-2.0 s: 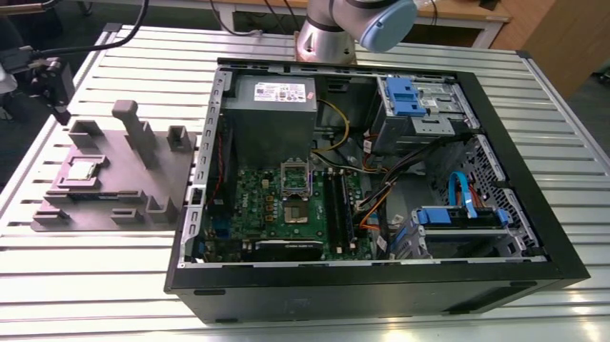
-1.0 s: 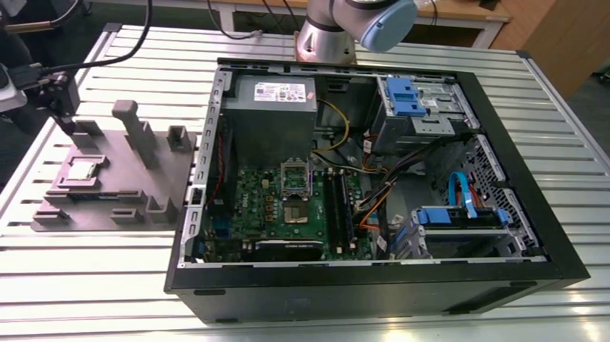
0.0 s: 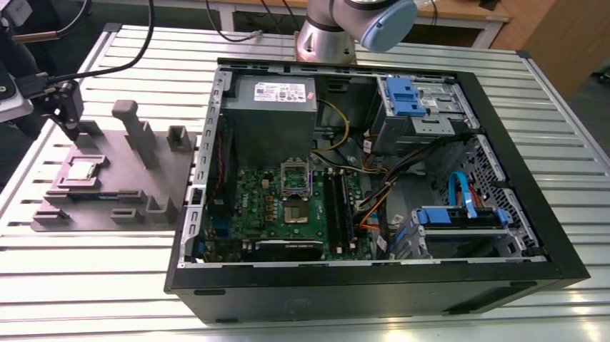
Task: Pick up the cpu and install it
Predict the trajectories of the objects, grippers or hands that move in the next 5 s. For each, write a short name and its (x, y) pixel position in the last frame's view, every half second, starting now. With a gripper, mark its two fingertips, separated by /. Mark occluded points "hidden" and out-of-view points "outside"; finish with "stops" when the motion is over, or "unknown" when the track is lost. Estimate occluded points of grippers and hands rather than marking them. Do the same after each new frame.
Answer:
gripper: (76, 141)/(41, 141) (76, 141)/(41, 141) (77, 141)/(41, 141) (80, 140)/(36, 140) (81, 141)/(36, 141) (82, 142)/(38, 143) (84, 146)/(41, 146) (86, 148)/(43, 149) stops

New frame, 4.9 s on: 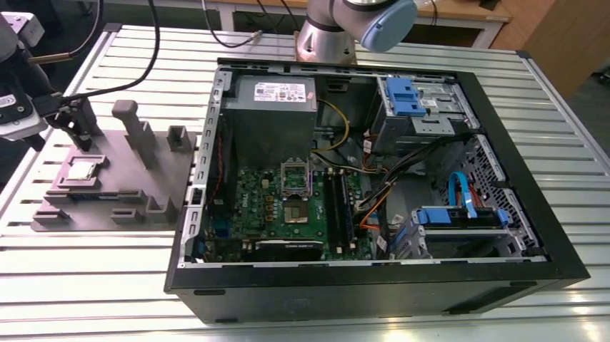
gripper: (89, 151)/(46, 152) (89, 152)/(46, 152) (89, 153)/(47, 153) (90, 154)/(48, 155) (92, 156)/(50, 157) (92, 159)/(51, 159) (94, 161)/(52, 162) (97, 164)/(56, 164) (99, 167)/(58, 167) (100, 169)/(61, 168) (102, 171)/(63, 171)

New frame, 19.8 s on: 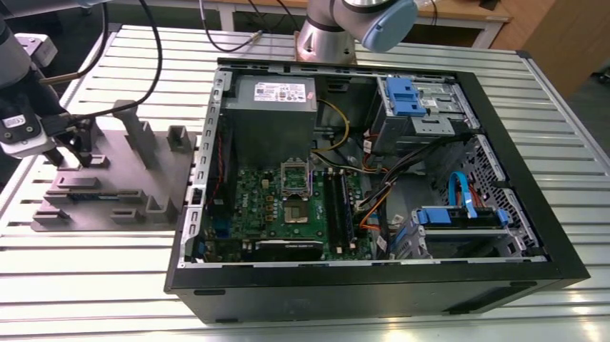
silver square CPU chip: (71, 160) (70, 158) (70, 158) (70, 158) (69, 157) (67, 155) (61, 149) (54, 142) (48, 135) (39, 126) (28, 114)
gripper: (89, 167)/(64, 167) (89, 166)/(64, 166) (87, 165)/(62, 165) (87, 165)/(62, 165) (87, 164)/(62, 164) (87, 164)/(61, 164) (85, 162)/(59, 161) (77, 153)/(51, 153) (70, 144)/(42, 143) (61, 133)/(33, 133) (52, 122)/(22, 122)

